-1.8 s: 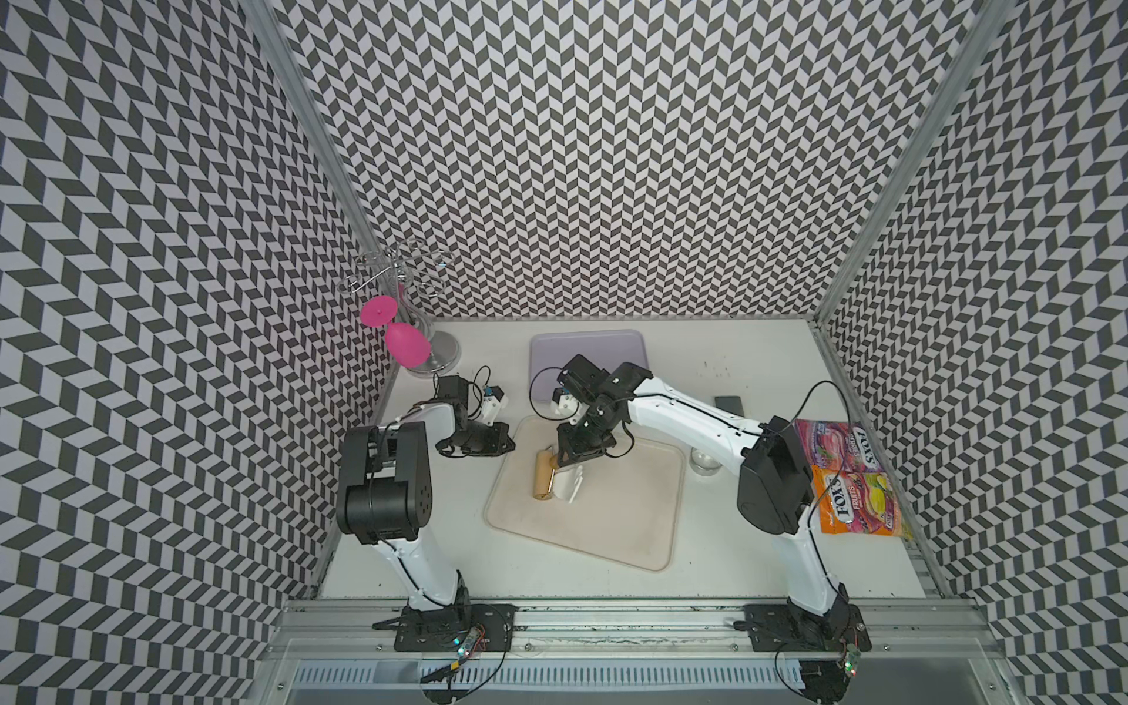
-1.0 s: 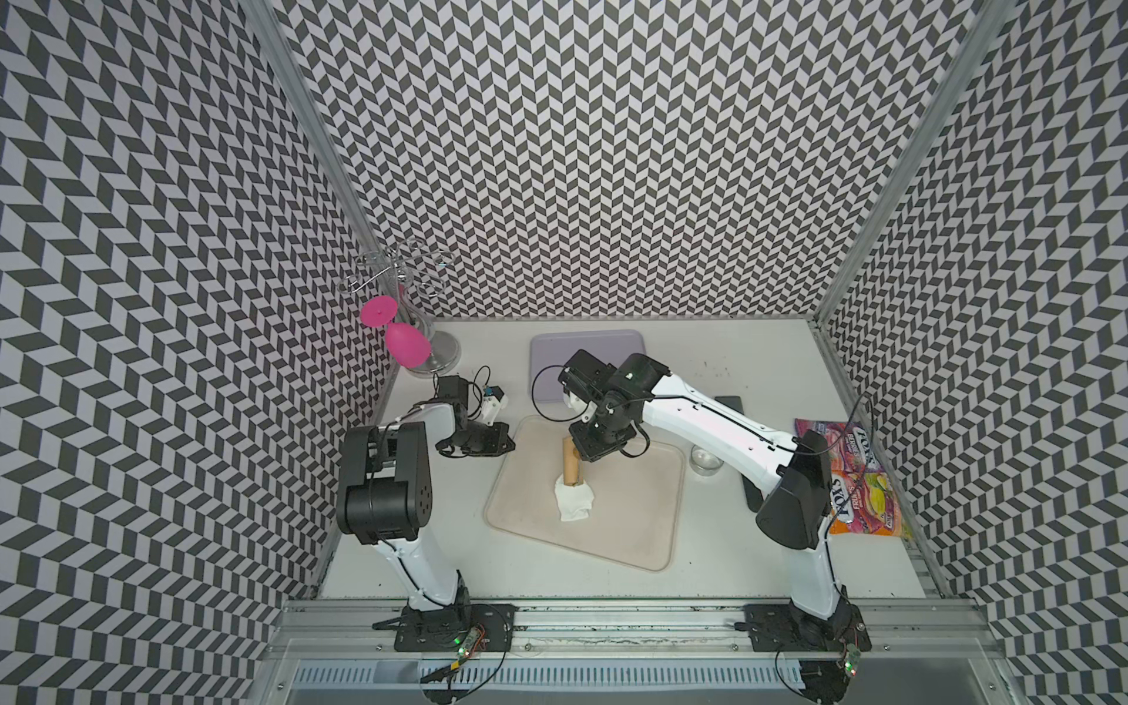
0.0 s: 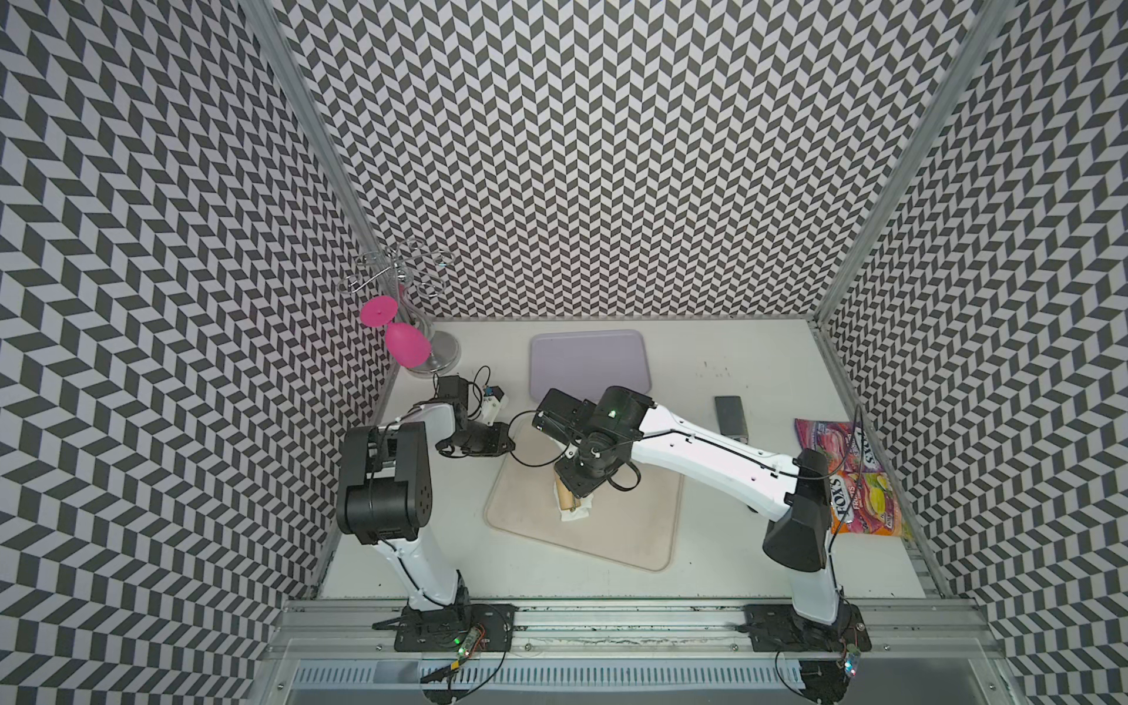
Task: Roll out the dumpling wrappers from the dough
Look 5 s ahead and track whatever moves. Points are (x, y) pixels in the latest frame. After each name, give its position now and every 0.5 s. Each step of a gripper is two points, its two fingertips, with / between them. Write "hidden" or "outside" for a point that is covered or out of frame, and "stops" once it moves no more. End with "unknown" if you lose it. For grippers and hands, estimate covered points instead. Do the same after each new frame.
wooden dough roller: (567, 490) (570, 491) (570, 485) (557, 481) (549, 476) (564, 467) (573, 485) (583, 494) (588, 495) (592, 493) (612, 492)
robot's right gripper: (576, 483)/(587, 475) (576, 488)/(587, 480) (577, 485)/(587, 477) (577, 482)/(588, 477) (562, 476)/(571, 473) (563, 455)/(573, 450) (585, 490)/(596, 485) (598, 497)/(608, 493) (608, 498)/(618, 496) (615, 498)/(625, 497) (633, 495)/(643, 494)

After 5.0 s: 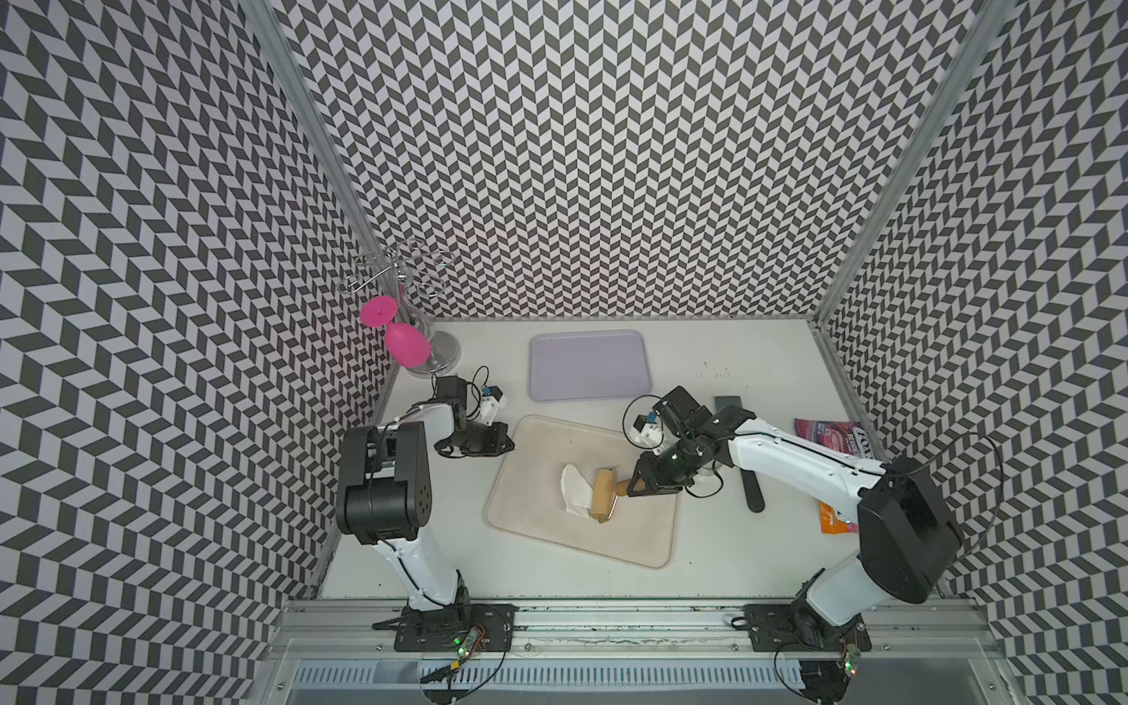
wooden dough roller: (612, 492) (645, 462) (601, 474) (572, 472) (554, 459) (536, 447) (562, 482) (574, 490) (563, 492) (551, 491) (559, 479)
robot's right gripper: (633, 495)/(643, 494) (650, 466)/(662, 465) (597, 477)/(608, 473) (582, 484)/(594, 481) (567, 480)/(578, 478) (539, 445)/(550, 441) (579, 486)/(590, 480) (584, 493)/(595, 487) (576, 494)/(586, 489) (560, 492)/(569, 489) (562, 462)/(573, 458)

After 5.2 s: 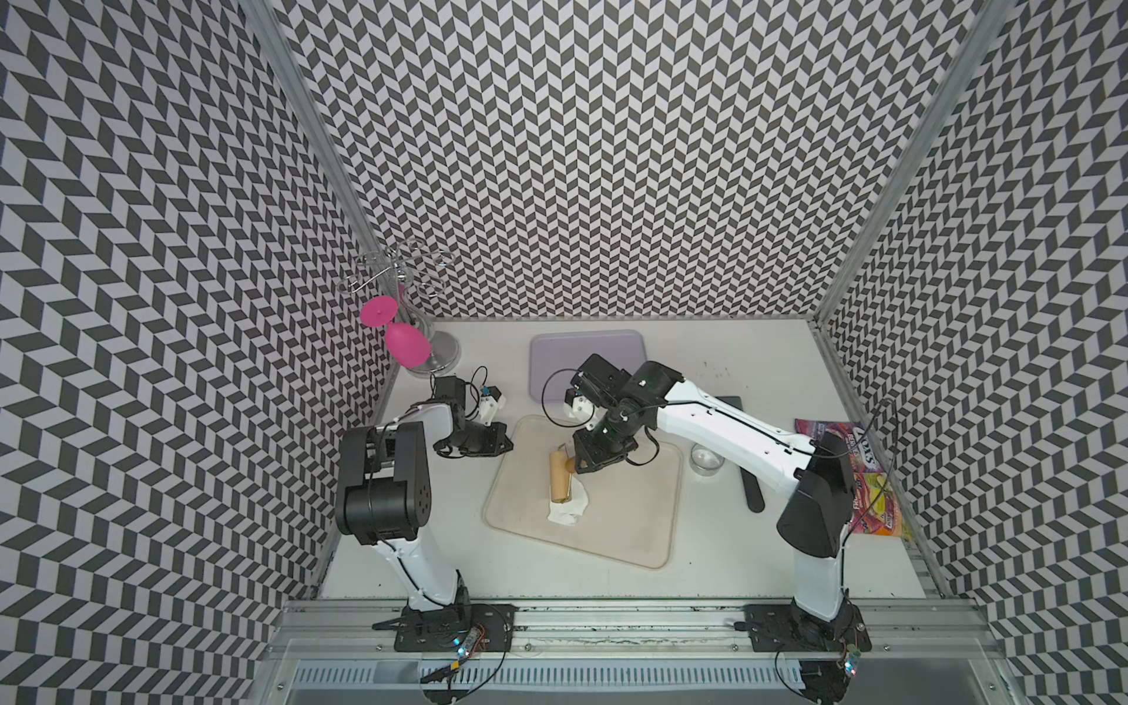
wooden dough roller: (566, 472) (573, 488) (589, 488) (613, 485) (608, 446) (580, 471) (584, 488) stops
robot's right gripper: (577, 470)/(587, 466) (586, 486)/(596, 483) (611, 488)/(620, 487) (633, 484)/(643, 484) (619, 450)/(630, 446) (586, 473)/(598, 467) (590, 492)/(601, 486) (594, 488)/(605, 483) (603, 492)/(613, 489) (613, 489)/(622, 489) (618, 489)/(627, 489)

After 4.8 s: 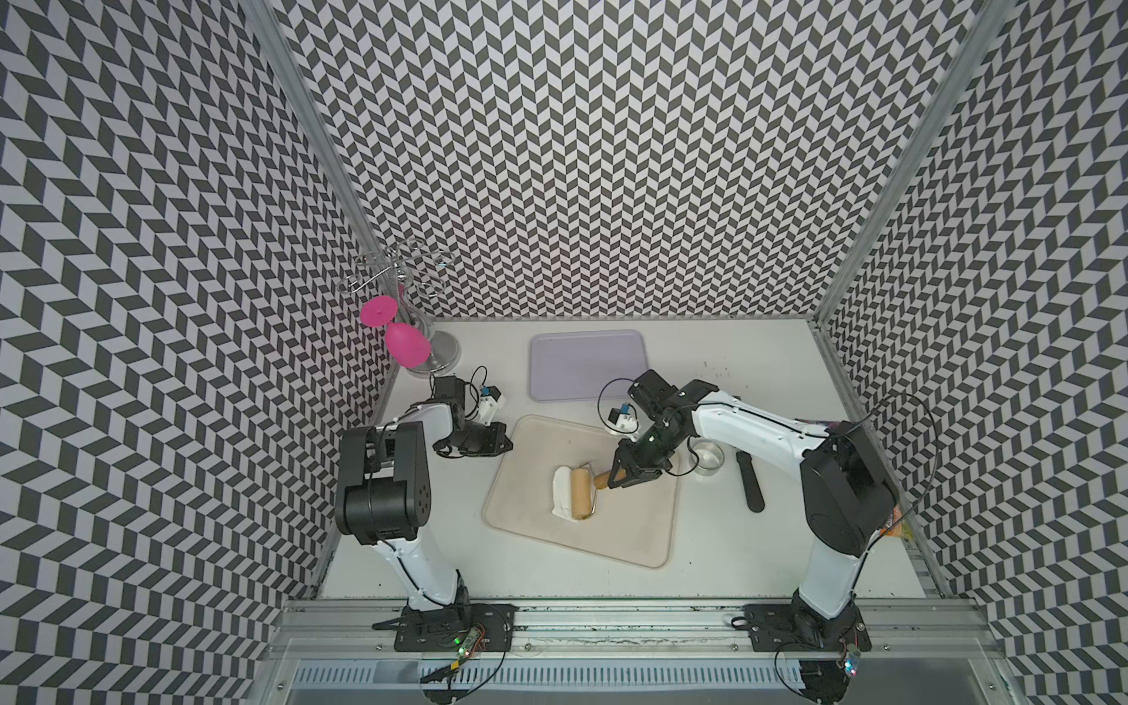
wooden dough roller: (590, 488) (594, 485) (599, 481) (628, 471) (622, 456) (593, 458) (578, 471) (575, 473) (573, 468) (571, 463) (564, 463)
robot's right gripper: (616, 489)/(626, 489) (621, 486)/(631, 486) (625, 481)/(635, 481) (647, 474)/(658, 474) (652, 450)/(664, 448) (601, 459)/(614, 458) (582, 468)/(594, 467) (584, 469)/(596, 470) (580, 468)/(591, 469) (579, 460)/(590, 459) (576, 455)/(588, 454)

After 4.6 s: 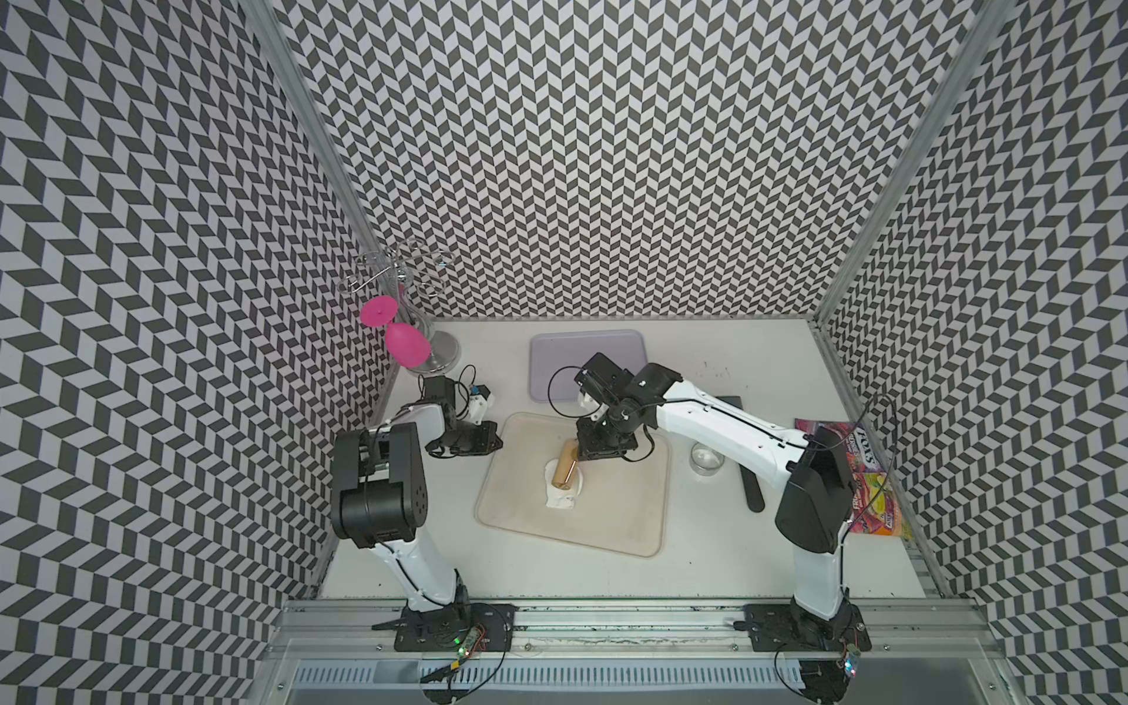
wooden dough roller: (571, 462) (562, 463) (553, 464) (545, 465) (536, 453) (564, 479) (564, 481) (563, 480) (564, 479) (575, 479) (586, 478)
robot's right gripper: (579, 457)/(591, 456) (572, 461)/(584, 459) (564, 465)/(576, 464) (555, 462)/(566, 462) (545, 452)/(556, 448) (572, 478)/(583, 472) (577, 475)/(588, 471) (576, 474)/(587, 471) (573, 474)/(583, 471) (581, 476)/(591, 472) (606, 476)/(616, 474)

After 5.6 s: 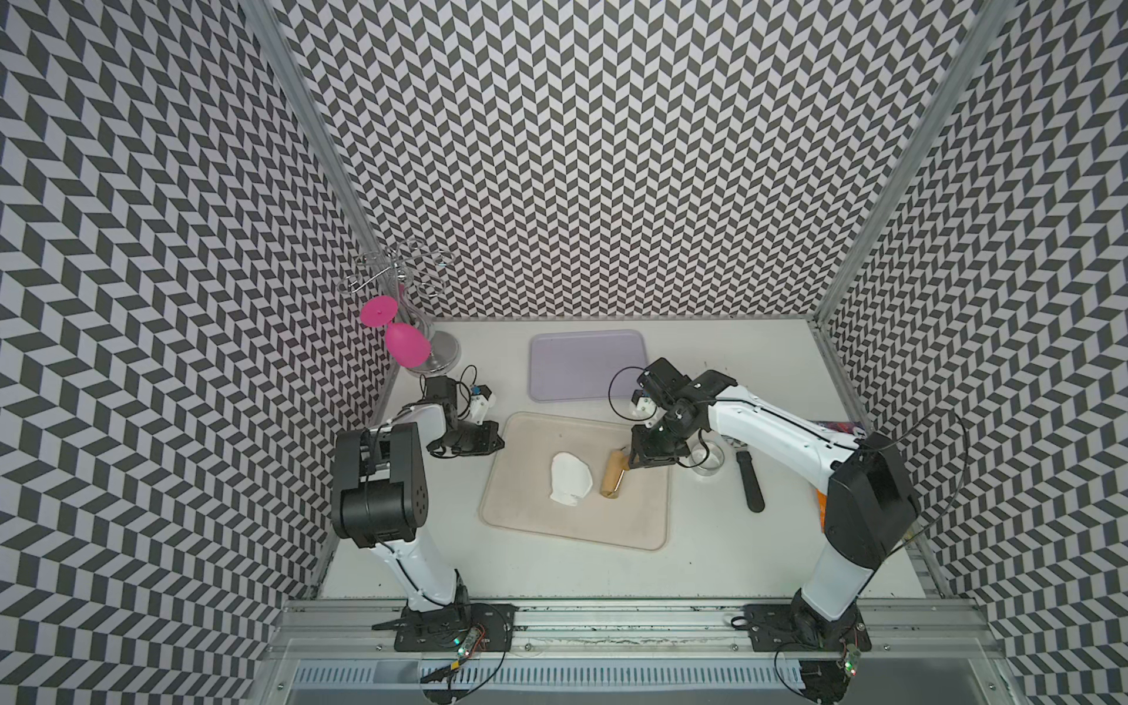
wooden dough roller: (622, 469) (620, 437) (580, 462) (589, 467) (597, 472) (620, 473) (625, 460) (593, 462) (593, 477) (604, 477) (628, 476)
robot's right gripper: (634, 467)/(645, 466) (629, 437)/(641, 435) (588, 458)/(600, 455) (602, 473)/(613, 471) (614, 474)/(624, 474) (632, 478)/(643, 478) (645, 454)/(656, 453) (594, 461)/(605, 458) (609, 475)/(619, 474) (624, 479)/(633, 479) (642, 477)/(652, 478)

